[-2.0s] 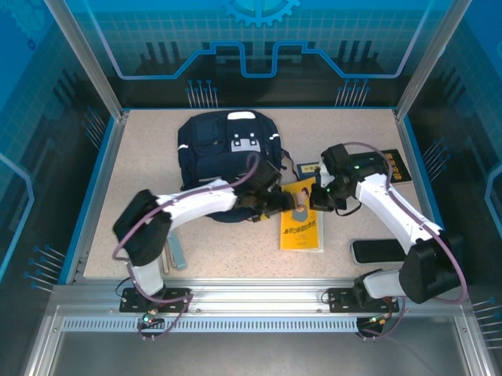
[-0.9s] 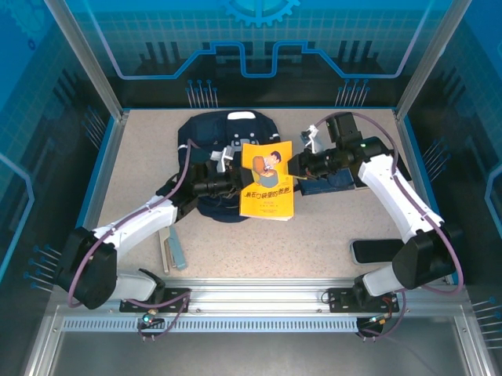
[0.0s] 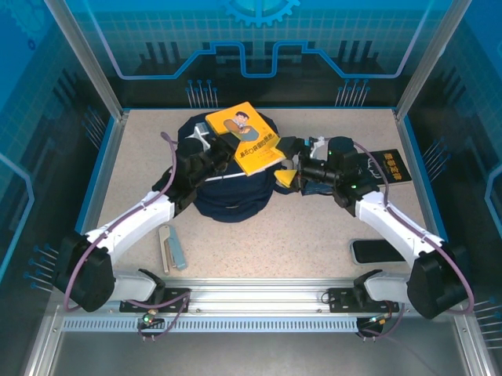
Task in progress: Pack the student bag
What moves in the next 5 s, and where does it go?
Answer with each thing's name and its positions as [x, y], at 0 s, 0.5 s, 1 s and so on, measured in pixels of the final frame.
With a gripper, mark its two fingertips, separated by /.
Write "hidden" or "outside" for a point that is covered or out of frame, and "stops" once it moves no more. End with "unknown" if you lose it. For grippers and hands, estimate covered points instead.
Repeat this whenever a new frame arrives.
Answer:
yellow book: [246, 139] [240, 136] [251, 143] [276, 165] [292, 180] [299, 186] [299, 187] [299, 188] [287, 182] [273, 169] [261, 162]
left gripper: [238, 139]/[238, 143] [236, 136]/[235, 140] [236, 136]/[228, 166] [238, 172]/[230, 188] [248, 182]/[238, 188] [254, 188]/[245, 191] [252, 188]/[244, 193] [251, 178]/[245, 181] [250, 163]/[246, 165] [257, 162]/[253, 164] [258, 162]/[254, 164]
right gripper: [271, 148]/[275, 173] [265, 140]/[263, 164] [271, 150]/[272, 154] [293, 167]/[294, 171] [305, 180]/[307, 184] [313, 185]/[315, 188] [313, 186]/[315, 189] [313, 187]/[315, 190] [303, 183]/[305, 187] [288, 171]/[289, 175] [277, 166]/[278, 170]

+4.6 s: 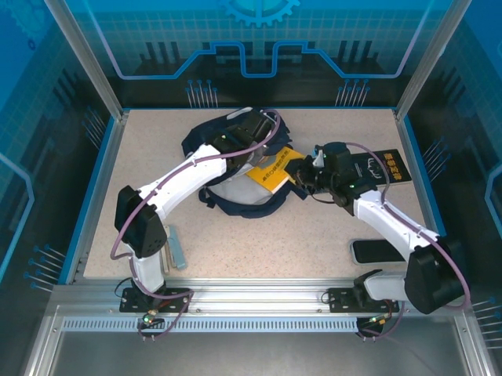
yellow book: [271, 166] [259, 161] [248, 155] hidden hidden hidden hidden hidden hidden hidden hidden
navy backpack: [237, 162] [237, 163] [237, 163] [235, 165] [233, 167] [230, 169] [218, 171] stops
blue book with yellow label: [325, 177] [325, 177] [325, 177] [325, 177] [325, 177] [325, 177] [325, 177] [321, 196] [316, 215] [315, 219] [315, 224]
left gripper: [258, 162]/[254, 164] [258, 162]/[254, 164] [258, 162]/[254, 164] [253, 165]/[249, 167] [246, 168]/[242, 171] [238, 172]/[234, 175] [236, 178]/[227, 186] [249, 179]/[236, 190] [261, 179]/[244, 193] [273, 186]/[255, 200] [285, 197]/[265, 211]
right gripper: [285, 168]/[286, 172] [275, 166]/[276, 170] [264, 164]/[266, 168] [267, 167]/[270, 174] [277, 173]/[284, 184] [288, 179]/[298, 193] [307, 161]/[322, 172] [305, 180]/[326, 193] [303, 199]/[329, 214] [309, 192]/[338, 205] [315, 203]/[342, 216]

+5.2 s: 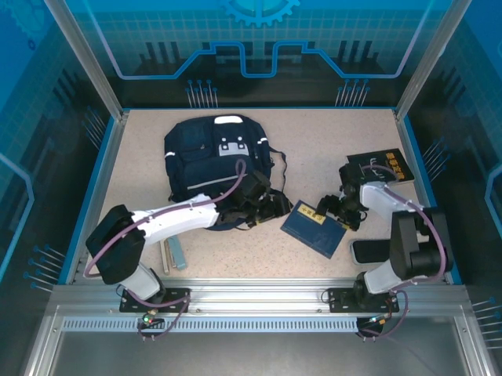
blue book with yellow label: [315, 229] [296, 245] [296, 245] [301, 243] [305, 240] [306, 238] [305, 235] [306, 233] [302, 225] [296, 212] [290, 199]
left gripper: [292, 205]/[271, 219] [294, 233]/[272, 244] [284, 238]/[265, 248] [289, 233]/[273, 242] [293, 230]/[279, 237] [294, 230]/[280, 237] [294, 230]/[280, 237] [294, 230]/[280, 237] [292, 221]/[277, 231] [290, 207]/[272, 220] [287, 194]/[267, 209]
right gripper: [317, 212]/[344, 227] [304, 229]/[327, 244] [301, 222]/[324, 232] [302, 229]/[326, 238] [303, 235]/[327, 242] [304, 236]/[328, 241] [303, 231]/[323, 234] [307, 228]/[320, 230] [307, 221]/[316, 223] [304, 207]/[310, 210] [301, 193]/[304, 197]

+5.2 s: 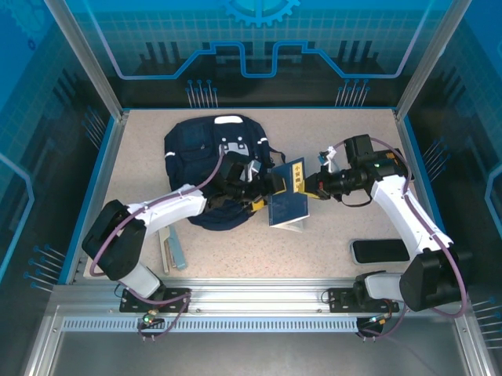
blue book with yellow label: [288, 193] [278, 179] [269, 164] [259, 151] [258, 152] [267, 161] [283, 167] [299, 173] stops
left gripper: [285, 188]/[265, 204] [275, 174]/[261, 187] [265, 161]/[256, 169] [256, 148]/[252, 154] [255, 148]/[251, 154] [253, 154]/[239, 178] [253, 171]/[241, 187] [253, 188]/[243, 197] [249, 193]/[239, 200] [244, 194]/[237, 198] [239, 186]/[235, 189]
right gripper: [300, 188]/[302, 192] [292, 178]/[294, 189] [283, 168]/[287, 186] [271, 158]/[275, 183] [267, 160]/[270, 179] [278, 169]/[279, 173] [292, 174]/[294, 177] [307, 178]/[308, 182] stops

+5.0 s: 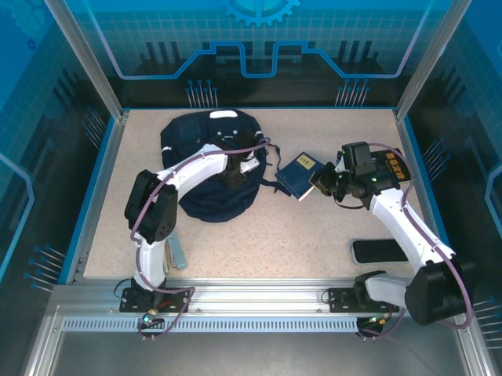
navy backpack: [214, 164] [219, 164] [225, 162] [229, 163] [231, 161] [229, 167] [227, 171] [227, 174] [226, 177] stops
blue book with yellow label: [303, 175] [296, 175] [256, 176] [237, 161] hidden hidden hidden hidden hidden hidden hidden
black book with orange title: [380, 168] [380, 168] [380, 168] [380, 168] [380, 168] [380, 168] [380, 168] [378, 168] [376, 168] [350, 183] [323, 206]
left gripper: [239, 186]/[235, 189] [235, 167]/[231, 169] [241, 157]/[237, 159] [243, 156]/[239, 158] [246, 153]/[242, 155] [246, 167]/[241, 170] [249, 176]/[242, 180] [256, 174]/[246, 180] [262, 173]/[250, 180] [268, 170]/[254, 179] [281, 176]/[267, 185]
right gripper: [309, 179]/[311, 183] [306, 180]/[307, 183] [271, 177]/[271, 181] [250, 167]/[252, 171] [246, 164]/[248, 172] [270, 172]/[276, 183] [292, 174]/[302, 187] [309, 166]/[325, 182] [326, 158]/[347, 177] [311, 177]/[335, 194] [300, 205]/[323, 219]

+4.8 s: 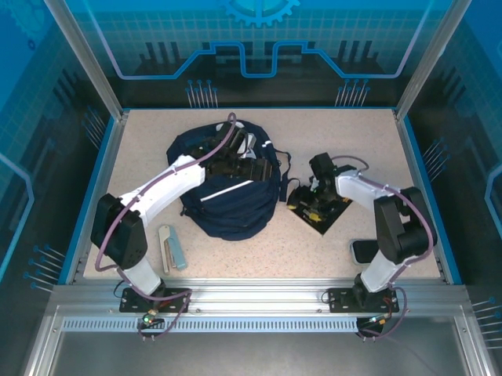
black book with orange title: [323, 204] [323, 210] [322, 212] [321, 213] [320, 212] [320, 210] [316, 197] [300, 176] [283, 168] [281, 165] [278, 161]
left gripper: [271, 170]/[257, 179] [297, 185]/[281, 193] [310, 201]/[295, 206] [313, 212]/[298, 214] [313, 213]/[298, 215] [313, 212]/[298, 214] [301, 186]/[282, 192] [282, 155]/[261, 169] [280, 156]/[261, 172] [279, 151]/[261, 166] [269, 151]/[260, 159]
right gripper: [288, 206]/[314, 219] [318, 203]/[337, 219] [332, 204]/[347, 221] [331, 206]/[345, 224] [331, 206]/[342, 222] [331, 206]/[337, 214] [328, 193]/[330, 198] [312, 172]/[314, 176] [298, 165]/[299, 168] [296, 162]/[298, 165] [299, 162]/[302, 167]

